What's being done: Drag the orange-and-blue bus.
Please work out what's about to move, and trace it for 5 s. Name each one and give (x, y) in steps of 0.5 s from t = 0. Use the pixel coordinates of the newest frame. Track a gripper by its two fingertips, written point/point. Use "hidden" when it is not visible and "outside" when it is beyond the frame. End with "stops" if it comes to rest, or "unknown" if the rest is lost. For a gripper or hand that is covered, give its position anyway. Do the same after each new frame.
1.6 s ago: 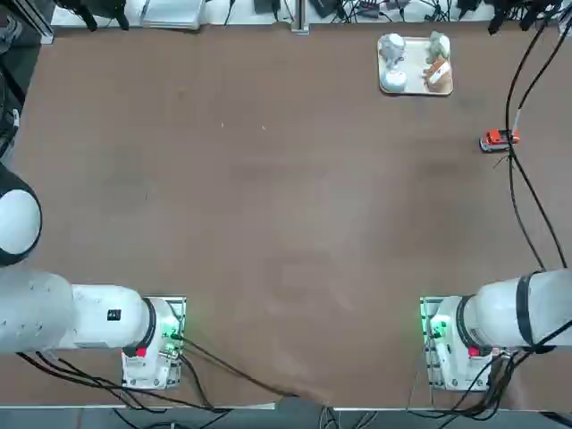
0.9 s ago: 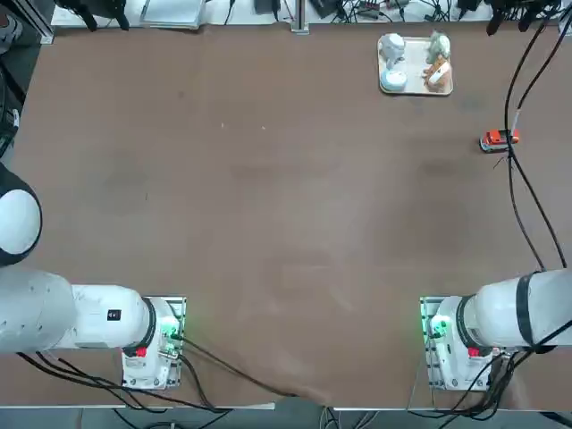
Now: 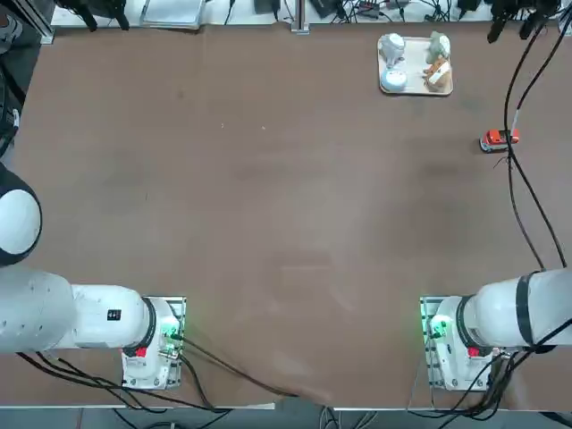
orange-and-blue toy bus: (499, 140) (499, 140) (499, 140) (499, 140) (499, 140) (499, 140) (499, 140) (499, 140) (499, 140) (499, 140) (485, 138)
right gripper: (490, 42)/(523, 38) (523, 56)/(542, 55) (549, 66)/(557, 67) outside (517, 95)/(539, 114) (496, 102)/(509, 125) (500, 118)/(510, 142) (499, 125)/(508, 150) (498, 127)/(505, 150) (498, 130)/(502, 149) (485, 128)/(490, 146)

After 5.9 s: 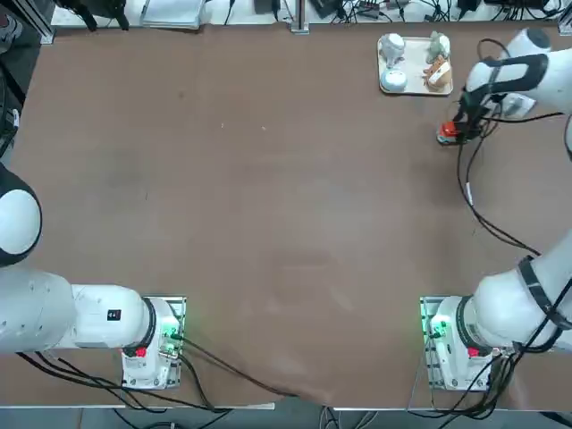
orange-and-blue toy bus: (456, 133) (430, 131) (411, 132) (390, 133) (379, 134) (372, 135) stops
right gripper: (455, 123)/(460, 142) (430, 121)/(435, 140) (411, 122)/(415, 141) (391, 123)/(395, 142) (380, 124)/(384, 143) (373, 126)/(377, 144) (371, 127)/(374, 146) (370, 127)/(373, 154) (371, 126)/(374, 152) (378, 106)/(382, 131) (399, 81)/(412, 104)

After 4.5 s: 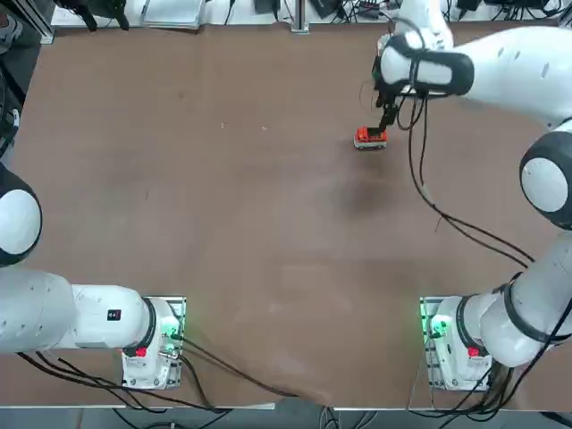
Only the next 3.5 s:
right gripper: (378, 106)/(382, 131) (399, 81)/(412, 104) (427, 77)/(453, 88) (454, 58)/(482, 61) (481, 38)/(510, 33) (485, 29)/(517, 23) (486, 36)/(517, 28) (487, 35)/(518, 28)

